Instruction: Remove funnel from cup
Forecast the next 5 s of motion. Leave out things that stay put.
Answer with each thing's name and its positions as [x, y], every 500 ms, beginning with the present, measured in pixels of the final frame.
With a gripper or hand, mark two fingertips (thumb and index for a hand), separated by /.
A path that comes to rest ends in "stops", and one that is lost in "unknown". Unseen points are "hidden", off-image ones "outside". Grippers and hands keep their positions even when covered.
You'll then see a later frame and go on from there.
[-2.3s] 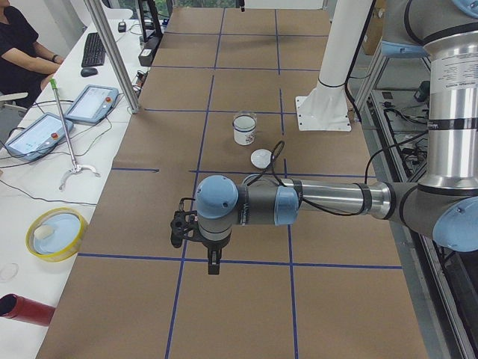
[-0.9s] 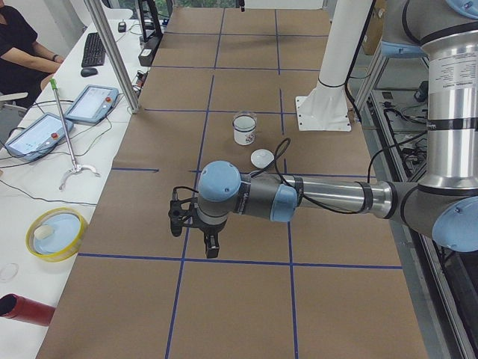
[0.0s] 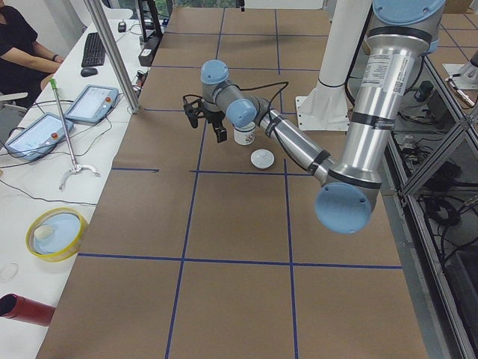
clear glass funnel: hidden [245, 120] [245, 120] [245, 120] [245, 120] [239, 117] [224, 110] [209, 105] [192, 120] [178, 134] [181, 138]
hand on the left: [49, 80]/[42, 89] [49, 80]/[42, 89] [49, 80]/[42, 89] [52, 76]/[48, 82] [56, 69]/[58, 73] [63, 66]/[68, 68] [75, 67]/[81, 69] [84, 67]/[92, 70] stops
robot's left gripper: [220, 142]/[211, 124] [229, 114]/[221, 101] [234, 115]/[226, 104] [242, 118]/[234, 108] [242, 118]/[237, 113] [241, 113]/[240, 112] [232, 98]/[232, 97] [202, 97]/[202, 97] [180, 118]/[179, 117] [172, 124]/[171, 123] [177, 127]/[177, 126]

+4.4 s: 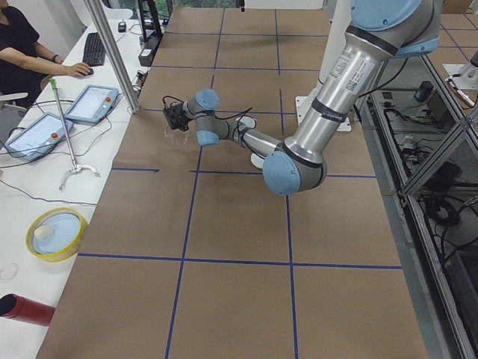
round white lid: [262, 159] [262, 159] [262, 159] [262, 159] [262, 159] [262, 159] [262, 159] [262, 157] [262, 152] [262, 147] [257, 130]
hand on the right: [61, 64]/[66, 61] [61, 64]/[66, 61] [61, 64]/[66, 61] [61, 64]/[66, 61] [61, 64]/[66, 61] [61, 63]/[66, 61] [60, 62]/[65, 60] [63, 60]/[69, 57] [71, 56]/[79, 53] [80, 53]/[88, 48] [81, 52]/[90, 48]
robot's left gripper: [172, 124]/[172, 123] [176, 126]/[176, 125] [181, 129]/[180, 127] [185, 133]/[180, 119] [204, 138]/[196, 123] [237, 149]/[228, 136] [262, 155]/[250, 144] [267, 159]/[255, 150] [265, 158]/[258, 152] [266, 149]/[260, 145] [260, 126]/[255, 122]

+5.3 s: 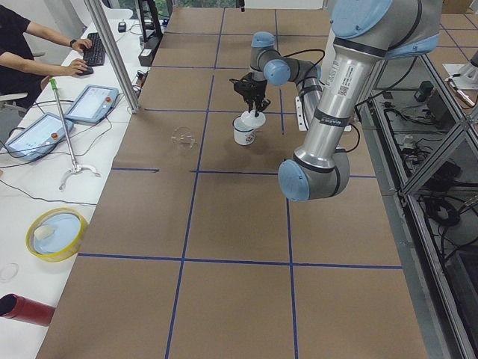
hand on the left: [82, 64]/[88, 67] [70, 43]/[77, 47] [71, 44]/[78, 49] [71, 45]/[78, 50] [71, 45]/[78, 50] [71, 45]/[79, 50] [72, 45]/[79, 50] [65, 52]/[72, 56] [59, 60]/[65, 62] [55, 65]/[61, 66] [55, 66]/[61, 67]
hand on the right: [81, 52]/[90, 48] [75, 54]/[79, 53] [75, 57]/[80, 55] [75, 57]/[80, 55] [75, 58]/[80, 55] [75, 58]/[80, 55] [75, 58]/[81, 55] [71, 58]/[75, 56] [66, 59]/[70, 57] [63, 60]/[67, 58] outside
robot's left gripper: [256, 117]/[251, 113] [252, 116]/[247, 112] [250, 118]/[245, 114] [249, 119]/[244, 115] [248, 119]/[243, 116] [247, 120]/[242, 116] [247, 121]/[242, 117] [249, 122]/[238, 113] [247, 130]/[239, 117] [239, 168]/[237, 150] [220, 232]/[225, 210]

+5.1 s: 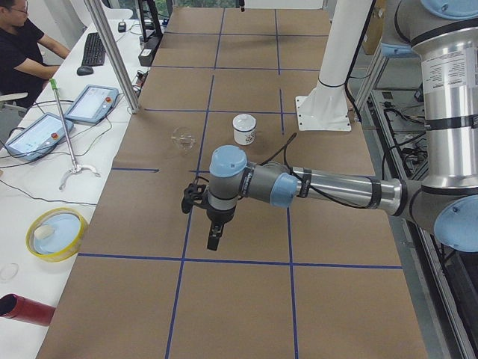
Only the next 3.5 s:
robot's left gripper: [211, 251]/[219, 227] [199, 257]/[206, 229] [207, 261]/[212, 233] [214, 266]/[218, 237] [218, 270]/[221, 241] [216, 270]/[220, 241] [213, 269]/[218, 240] [212, 268]/[217, 240]

